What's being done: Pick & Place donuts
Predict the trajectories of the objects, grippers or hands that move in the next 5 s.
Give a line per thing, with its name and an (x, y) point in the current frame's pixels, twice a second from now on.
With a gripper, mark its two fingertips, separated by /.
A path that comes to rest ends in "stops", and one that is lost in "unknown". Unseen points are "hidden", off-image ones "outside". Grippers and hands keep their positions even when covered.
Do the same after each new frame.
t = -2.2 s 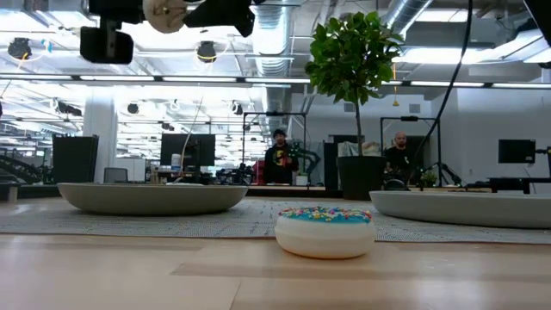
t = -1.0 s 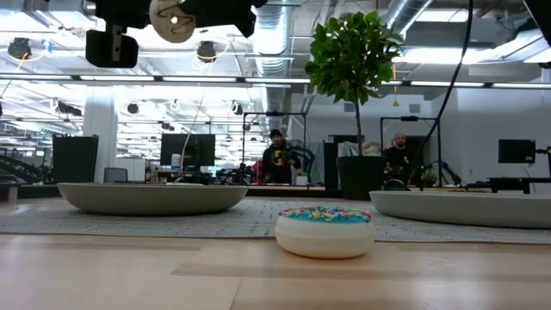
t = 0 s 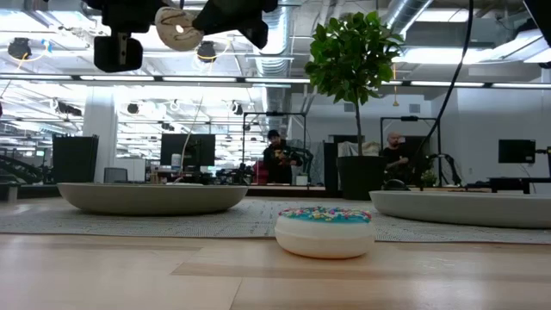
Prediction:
white donut with chocolate drizzle: (179, 28) (209, 35) (209, 8) hidden hidden hidden hidden hidden hidden hidden hidden
robot's left gripper: (180, 18)/(180, 16) (177, 12)/(177, 10) (187, 6)/(187, 6) outside outside outside outside outside outside outside outside
robot's right gripper: (199, 32)/(199, 32) (227, 39)/(227, 39) outside outside outside outside outside outside outside outside outside

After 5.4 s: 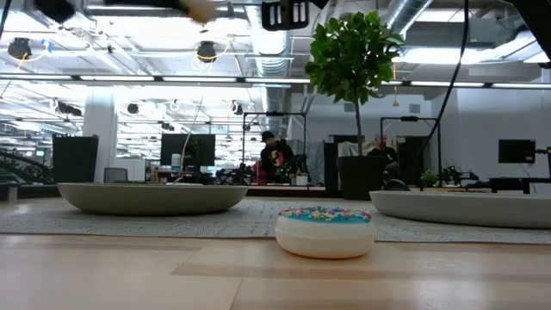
white donut with chocolate drizzle: (198, 6) (172, 100) (164, 161) (171, 171) (180, 180) (172, 183) hidden hidden hidden hidden hidden
robot's left gripper: (190, 9)/(190, 10) (165, 113)/(165, 114) (153, 159)/(153, 159) (168, 170)/(167, 170) (177, 177)/(170, 182) (168, 174)/(154, 179) (105, 148)/(88, 144) (91, 111)/(79, 107) (98, 79)/(94, 70) (84, 94)/(74, 83) (97, 69)/(86, 58)
robot's right gripper: outside outside outside outside outside outside outside outside outside outside (335, 39)/(337, 72)

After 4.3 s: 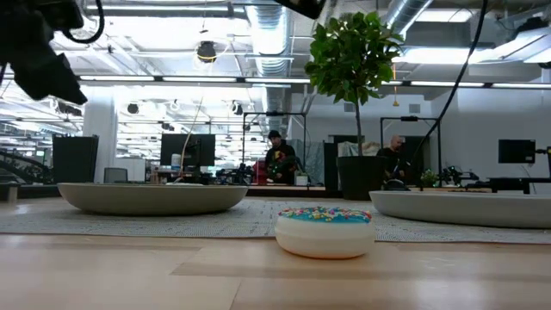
blue donut with sprinkles: (325, 232) (325, 232) (325, 232) (325, 234) (325, 235) (280, 194) (195, 128) (172, 119) (167, 122) (190, 143) (209, 160)
robot's left gripper: (86, 100)/(79, 90) (90, 80)/(79, 69) (98, 71)/(87, 61) (99, 75)/(88, 64) (100, 76)/(90, 66) (100, 75)/(90, 65) (93, 61)/(82, 45) (111, 83)/(110, 67) (127, 102)/(130, 87) (141, 80)/(140, 68) (139, 63)/(137, 52)
robot's right gripper: outside outside/(312, 27) (335, 101)/(339, 126) (325, 193)/(330, 205) (336, 245)/(339, 249) (292, 200)/(295, 206) (204, 134)/(210, 139) (182, 131)/(188, 135) (171, 123)/(177, 128) (213, 155)/(218, 157) (213, 162)/(219, 164)

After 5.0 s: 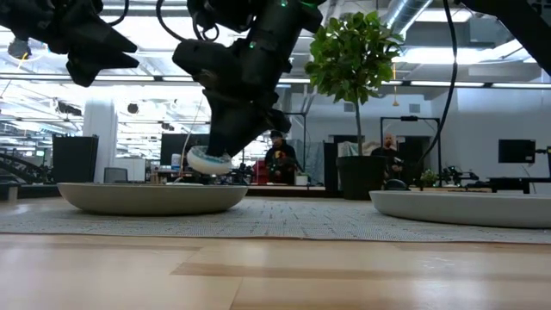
blue donut with sprinkles: (209, 160) (214, 173) (213, 187) (203, 184) (207, 178) (209, 176) (199, 173) (193, 170) (183, 165) (176, 173) hidden
robot's left gripper: (139, 63)/(137, 52) (138, 65)/(137, 54) (138, 65)/(137, 54) (138, 65)/(137, 54) (138, 65)/(137, 54) (133, 58)/(128, 44) (150, 62)/(142, 47) (167, 113)/(164, 104) (170, 145)/(172, 138) (174, 162)/(176, 157) (175, 158)/(177, 152)
robot's right gripper: (213, 162)/(219, 164) (220, 174)/(225, 176) (212, 190)/(218, 192) (206, 188)/(215, 191) (214, 181)/(228, 186) (215, 179)/(222, 182) (204, 174)/(211, 177) (199, 171)/(206, 175) (192, 168)/(200, 172) (177, 159)/(186, 165) (200, 170)/(209, 175)

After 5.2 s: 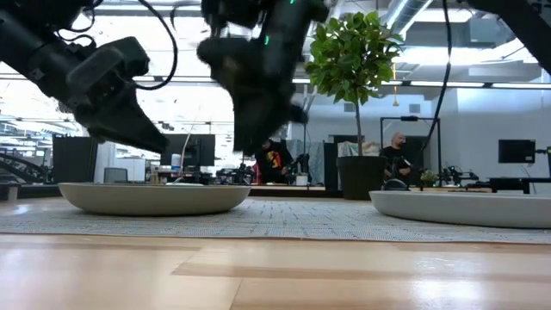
robot's left gripper: (164, 150)/(166, 147) (127, 121)/(129, 116) (119, 97)/(120, 88) (121, 90)/(122, 81) (122, 90)/(123, 80) (122, 90)/(123, 80) (122, 90)/(123, 81) (121, 90)/(123, 80) (122, 90)/(123, 81) (121, 90)/(123, 81) (122, 74)/(119, 61)
robot's right gripper: (237, 157)/(244, 160) (373, 86)/(374, 85) outside outside outside outside outside outside outside outside (516, 54)/(525, 81)

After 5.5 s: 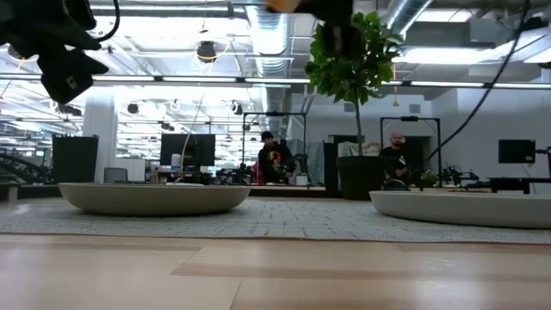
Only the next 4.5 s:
pink frosted donut: (281, 2) (206, 43) (167, 65) (158, 69) (157, 69) (158, 70) (158, 71) (158, 70) (153, 97) (133, 151)
robot's left gripper: (106, 69)/(100, 52) (112, 48)/(107, 28) (129, 72)/(131, 52) (150, 68)/(150, 47) (160, 83)/(163, 63) (163, 74)/(165, 54) (165, 74)/(168, 54) (165, 66)/(165, 63) (154, 96)/(154, 95) (130, 151)/(131, 151)
robot's right gripper: outside/(274, 14) (174, 49)/(184, 65) (144, 67)/(155, 80) (144, 66)/(155, 79) (144, 67)/(155, 80) (142, 64)/(153, 77) (144, 66)/(155, 79) (147, 68)/(158, 81) (165, 81)/(185, 104) (190, 94)/(211, 118)

